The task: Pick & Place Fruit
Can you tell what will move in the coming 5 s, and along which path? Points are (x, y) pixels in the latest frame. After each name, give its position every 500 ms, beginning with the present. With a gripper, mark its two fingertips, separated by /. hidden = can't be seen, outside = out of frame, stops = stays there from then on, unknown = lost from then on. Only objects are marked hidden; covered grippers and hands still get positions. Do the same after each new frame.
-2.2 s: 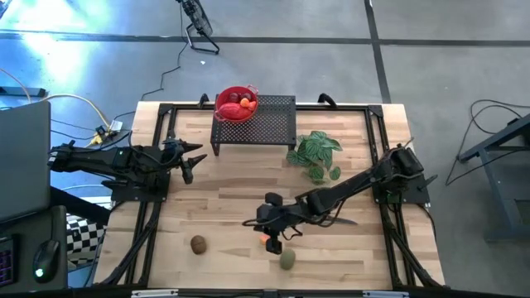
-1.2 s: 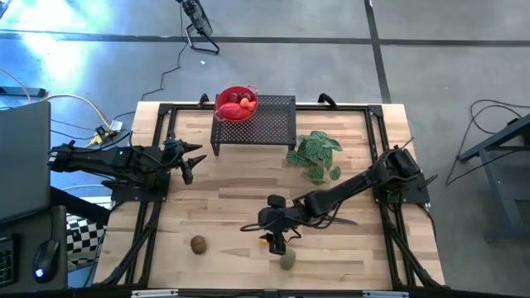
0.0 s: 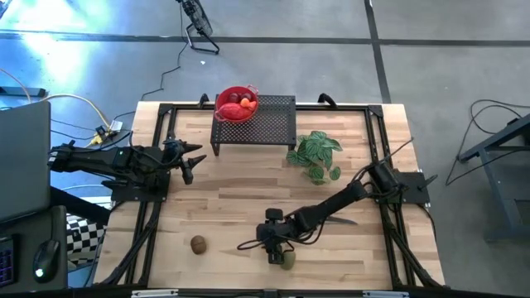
small orange fruit: hidden hidden hidden hidden (248, 178) (244, 149) (242, 151) (242, 163) (244, 170) (244, 176) (243, 177)
robot's left gripper: (203, 146)/(207, 155) (203, 147)/(207, 155) (203, 147)/(207, 155) (203, 147)/(206, 155) (202, 145)/(206, 154) (205, 141)/(209, 150) (215, 149)/(216, 154) (230, 162)/(231, 164) (233, 163)/(231, 166) (234, 160)/(233, 163) (238, 159)/(238, 163)
robot's right gripper: (261, 248)/(261, 237) (262, 246)/(262, 237) (262, 246)/(262, 238) (256, 235)/(256, 228) (244, 178)/(246, 170) (241, 150)/(243, 142) (240, 155)/(240, 146) (239, 169)/(238, 160) (242, 173)/(241, 164) (242, 182)/(240, 174) (240, 182)/(239, 173)

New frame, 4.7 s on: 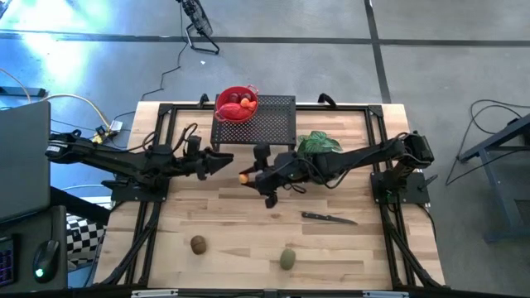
small orange fruit: (243, 178) (243, 177) (243, 177) (243, 173) (244, 156) (243, 130) (243, 103) (243, 90) (247, 88) (248, 89) hidden
robot's left gripper: (234, 156)/(233, 159) (242, 164)/(241, 169) (243, 166)/(240, 172) (243, 168)/(240, 174) (233, 137)/(231, 145) (227, 120)/(228, 129) (227, 120)/(229, 130) stops
robot's right gripper: (241, 182)/(240, 174) (241, 182)/(240, 173) (239, 181)/(238, 173) (238, 180)/(237, 171) (241, 160)/(241, 152) (241, 129)/(242, 121) (240, 107)/(241, 99) (239, 90)/(241, 84) (243, 92)/(246, 86) stops

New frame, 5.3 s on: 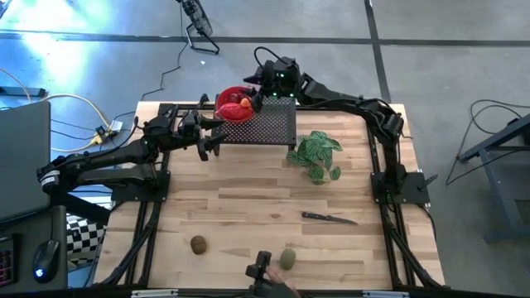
robot's left gripper: (224, 121)/(228, 134) (225, 123)/(228, 136) (225, 125)/(228, 137) (219, 134)/(222, 146) (222, 160)/(221, 166) (217, 186)/(217, 186) (220, 208)/(220, 208) (211, 227)/(211, 227) (193, 238)/(193, 238) (205, 250)/(205, 250) (191, 246)/(191, 246)
robot's right gripper: (240, 88)/(244, 80) (260, 101)/(262, 94) (288, 134)/(289, 133) (276, 143)/(276, 142) (274, 139)/(274, 139) (266, 132)/(266, 132) (259, 139)/(259, 139) (257, 148)/(257, 148) stops

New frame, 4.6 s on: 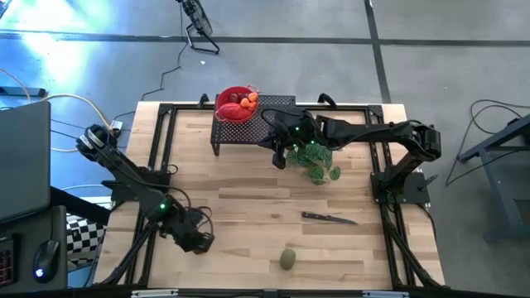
robot's left gripper: (196, 249)/(196, 249) (190, 246)/(190, 246) (183, 245)/(197, 246) (189, 240)/(209, 239) (191, 245)/(210, 245) (192, 245)/(211, 245) (192, 245)/(210, 245) (195, 245)/(208, 245) (197, 247)/(211, 248) (208, 236)/(219, 240) (233, 206)/(241, 214)
robot's right gripper: (258, 144)/(258, 144) (258, 144)/(258, 144) (259, 144)/(259, 144) (260, 146)/(260, 146) (260, 146)/(260, 146) (260, 146)/(260, 146) (260, 146)/(260, 146) (260, 146)/(260, 146) (261, 145)/(261, 145) (282, 135)/(282, 135) (303, 131)/(303, 131)

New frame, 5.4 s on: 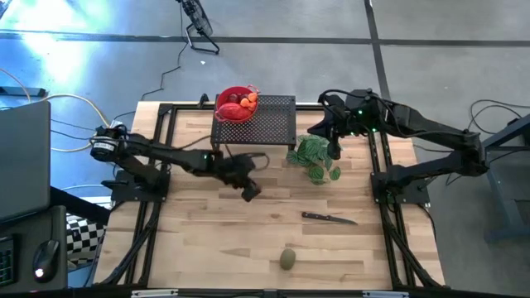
brown kiwi: (254, 190) (272, 160) (276, 125) (249, 84) (233, 79) (234, 84) (235, 87) (237, 87) (239, 88) stops
robot's left gripper: (254, 184)/(260, 192) (275, 162)/(277, 169) (282, 120)/(284, 129) (244, 77)/(253, 83) (226, 77)/(236, 82) (228, 83)/(238, 87) (231, 83)/(241, 88) (230, 82)/(242, 88) (233, 81)/(244, 88) (238, 74)/(248, 81) (252, 100)/(256, 104)

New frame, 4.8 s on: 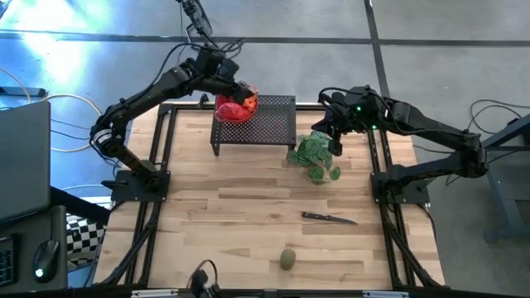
robot's left gripper: (246, 89)/(253, 94) (259, 124)/(261, 127) (267, 171)/(267, 171) (286, 209)/(286, 210) (275, 192)/(275, 192) (278, 176)/(278, 176) (277, 174)/(277, 174) (277, 174)/(277, 174) (277, 174)/(277, 174) (283, 173)/(283, 173) (277, 175)/(277, 175)
robot's right gripper: (311, 128)/(311, 128) (311, 137)/(311, 137) (311, 152)/(311, 152) (316, 150)/(316, 150) (313, 174)/(313, 174) (302, 183)/(302, 183) (300, 181)/(300, 181) (297, 173)/(297, 173) stops

